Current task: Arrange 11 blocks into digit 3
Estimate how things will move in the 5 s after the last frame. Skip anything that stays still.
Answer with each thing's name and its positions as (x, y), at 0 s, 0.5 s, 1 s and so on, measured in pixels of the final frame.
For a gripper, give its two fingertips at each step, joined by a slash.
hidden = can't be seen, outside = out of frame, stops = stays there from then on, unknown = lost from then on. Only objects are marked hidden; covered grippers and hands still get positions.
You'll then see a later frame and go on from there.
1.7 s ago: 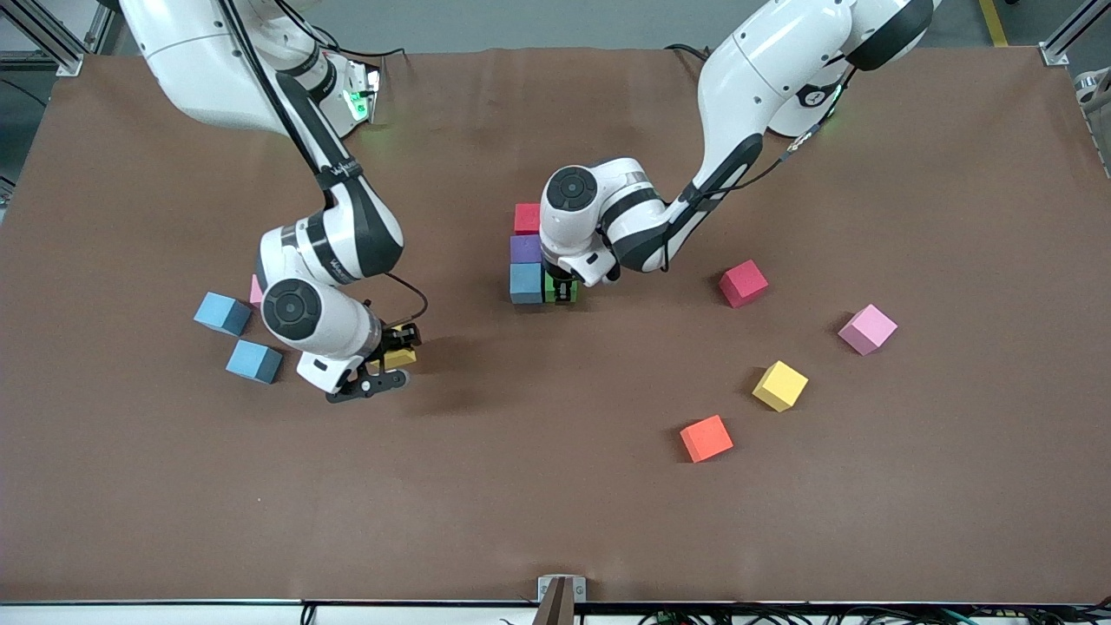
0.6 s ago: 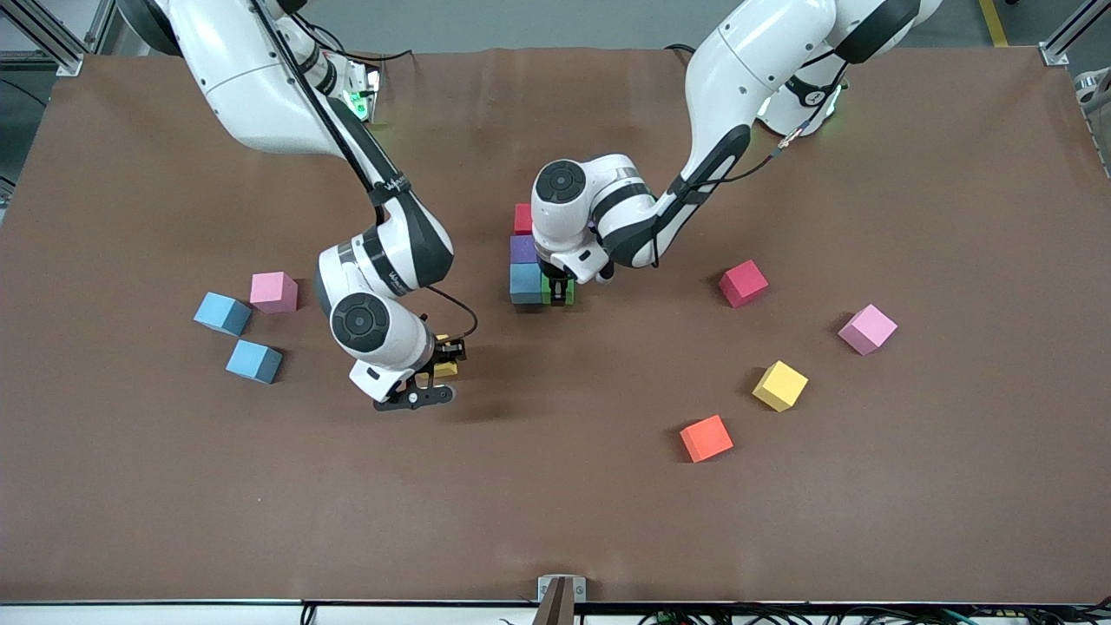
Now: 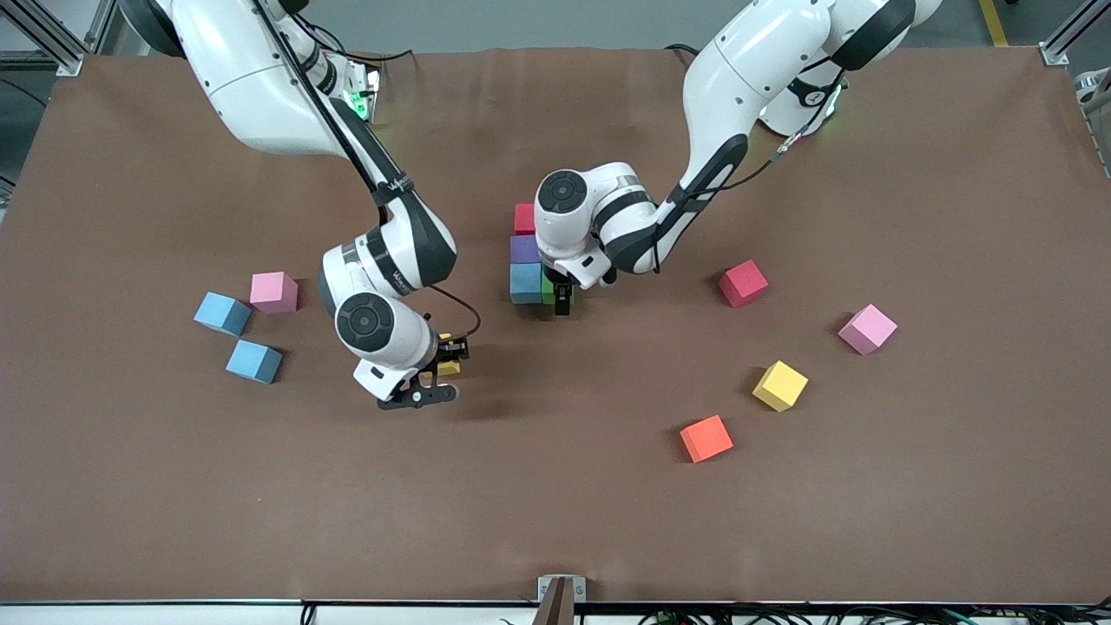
yellow block: (444, 356) (457, 354) (470, 352) (480, 350) (493, 345) (519, 333) (524, 328) (527, 323) stops
orange block: (706, 439) (706, 439) (706, 439) (706, 439) (706, 439) (706, 439) (706, 440) (704, 441) (696, 439) (671, 399) (636, 335)
robot's left gripper: (562, 309)/(561, 270) (564, 306)/(564, 267) (564, 304)/(564, 264) (579, 306)/(579, 264) (657, 383)/(663, 336) (718, 442)/(715, 392) (726, 464)/(716, 415) (716, 464)/(706, 417) (710, 458)/(704, 425) (669, 426)/(668, 399) (640, 344)/(643, 318)
robot's right gripper: (426, 362)/(456, 357) (454, 352)/(483, 349) (460, 356)/(489, 353) (461, 356)/(491, 354) (478, 348)/(507, 348) (505, 334)/(534, 334) (507, 332)/(536, 332) (511, 328)/(540, 326) (512, 324)/(541, 323) (508, 318)/(550, 317) (485, 322)/(533, 325)

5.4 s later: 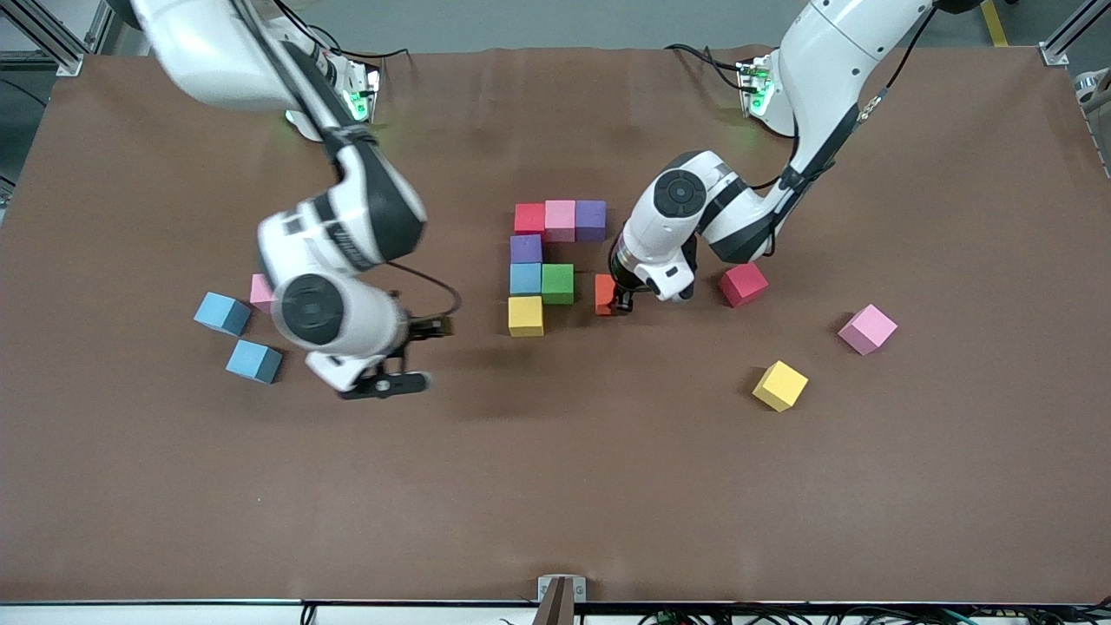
orange block: (611, 293) (604, 286) (600, 284) (597, 283) (592, 281) stops
blue block: (253, 361) (254, 361) (256, 363) (259, 363) (259, 363) (262, 361) (264, 360) (298, 376) (397, 380) (472, 375) (518, 366)
robot's left gripper: (613, 307)/(615, 283) (607, 300)/(608, 276) (601, 295)/(603, 272) (599, 295)/(602, 272) (594, 295)/(597, 271) (591, 297)/(594, 274) (587, 298)/(592, 269) (586, 303)/(593, 264) (588, 296)/(596, 255) (645, 329)/(655, 283) (734, 392)/(749, 345)
robot's right gripper: (382, 338)/(434, 331) (239, 368)/(286, 341) (203, 395)/(240, 356) (231, 376)/(262, 339) (233, 383)/(261, 344) (243, 374)/(270, 335) (249, 370)/(267, 345) (273, 386)/(297, 364) (382, 380)/(412, 369) (475, 370)/(505, 367) (504, 363)/(533, 362)

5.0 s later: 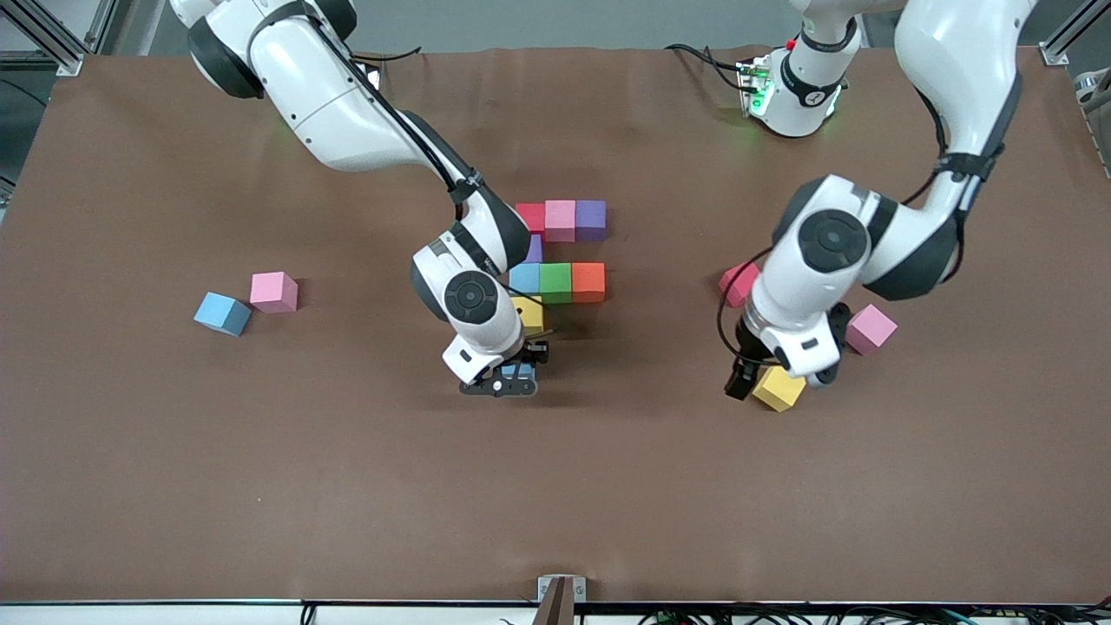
blue block: (517, 366) (524, 359) (528, 354) stops
yellow block: (779, 385) (779, 385) (779, 385) (779, 385) (778, 384) (765, 387) (717, 372) (665, 356) (618, 341) (587, 332) (572, 334)
robot's left gripper: (731, 390)/(745, 343) (789, 430)/(805, 385) (787, 424)/(805, 381) (787, 415)/(807, 373) (780, 405)/(797, 370) (767, 403)/(780, 378) (732, 407)/(743, 380) (669, 383)/(678, 355) (621, 355)/(626, 326) (593, 345)/(590, 319) (580, 347)/(575, 323)
robot's right gripper: (503, 363)/(532, 363) (509, 358)/(539, 357) (511, 354)/(540, 352) (513, 349)/(541, 347) (512, 347)/(543, 345) (504, 346)/(551, 343) (425, 270)/(486, 270) (266, 178)/(339, 178) (144, 173)/(218, 173) (92, 210)/(165, 207) (68, 211)/(146, 208)

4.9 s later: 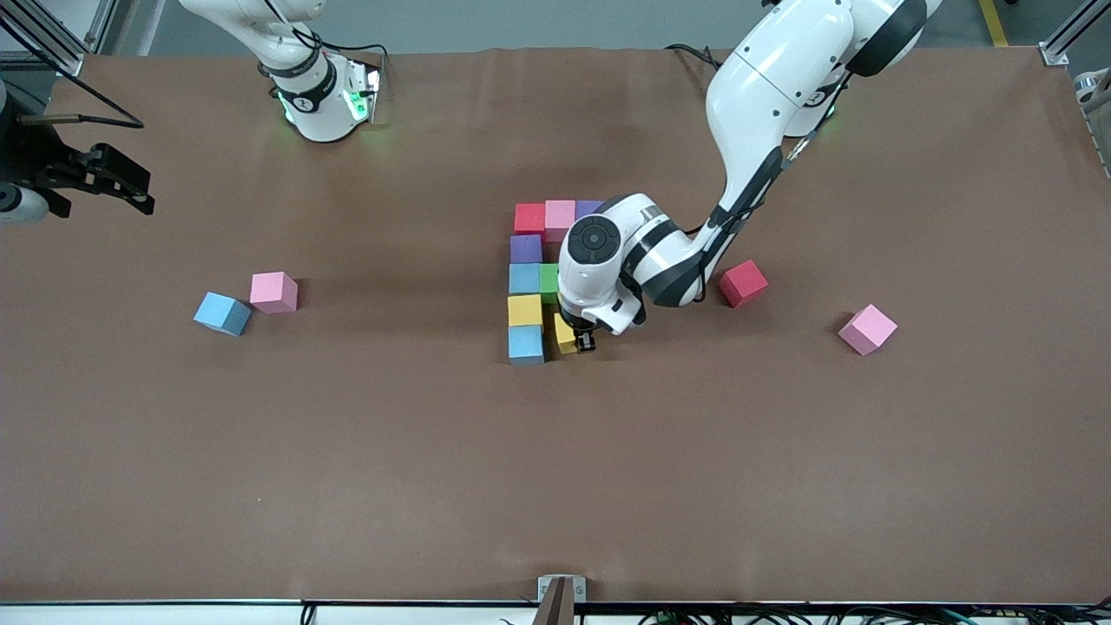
robot's left gripper: (580, 345)/(575, 320) (578, 351)/(574, 326) (570, 352)/(568, 327) (568, 354)/(567, 329) (565, 357)/(564, 331) (564, 358)/(563, 332) (561, 367)/(562, 324) (568, 361)/(569, 314) (642, 348)/(651, 300) (708, 321)/(724, 276) (745, 304)/(767, 265)
robot's right gripper: (73, 211)/(150, 208) (52, 217)/(133, 214) (51, 219)/(131, 216) (50, 219)/(130, 216) (49, 219)/(130, 216) (49, 219)/(130, 216) (53, 222)/(134, 218) (66, 230)/(145, 225) (36, 229)/(118, 226) (18, 228)/(101, 224) (14, 226)/(96, 225)

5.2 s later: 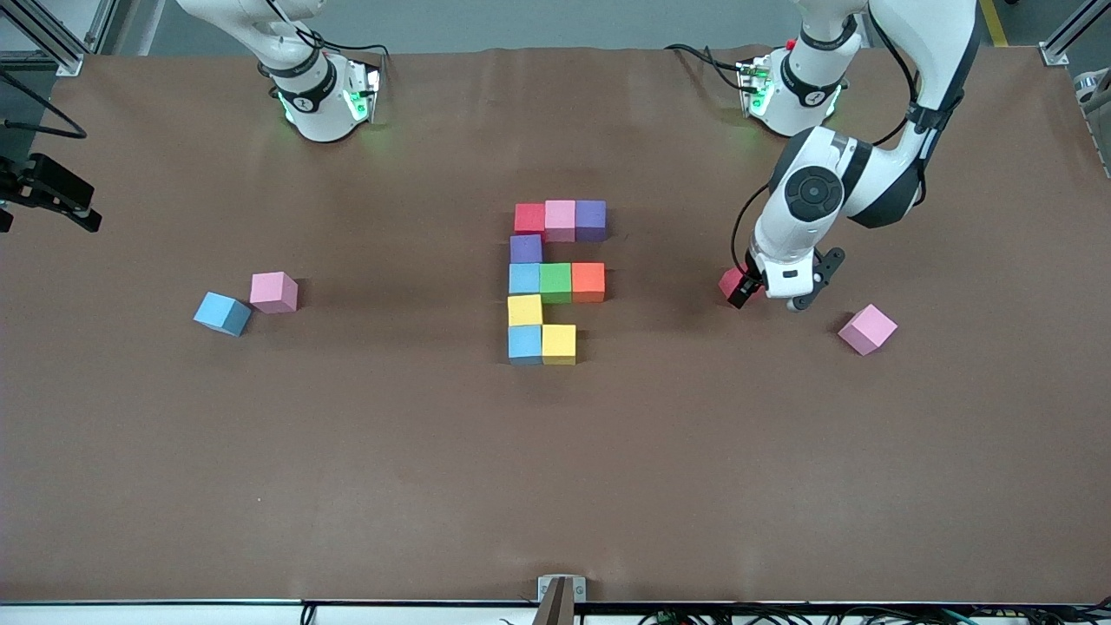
red block: (743, 283) (743, 283) (739, 287) (723, 297) (675, 323) (633, 346) (618, 351) (609, 352) (600, 352) stops
robot's left gripper: (739, 300)/(765, 266) (745, 299)/(776, 270) (729, 302)/(761, 275) (725, 303)/(743, 285) (681, 341)/(692, 317) (635, 365)/(637, 337) (615, 368)/(612, 340) (607, 367)/(603, 340) (606, 368)/(602, 341) (600, 368)/(597, 341) (597, 365)/(594, 339)

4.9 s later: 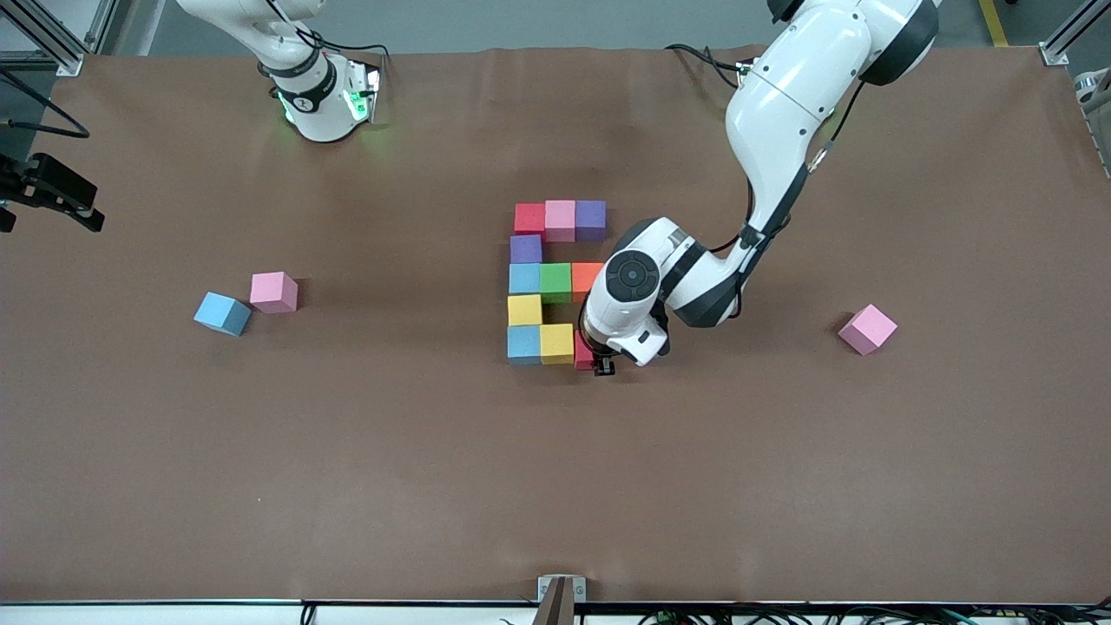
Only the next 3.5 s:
robot's left gripper: (596, 365)/(593, 338) (598, 368)/(594, 335) (598, 380)/(593, 335) (635, 369)/(635, 316) (718, 365)/(741, 311) (823, 342)/(869, 300) (884, 291)/(950, 265) (961, 234)/(1040, 219)

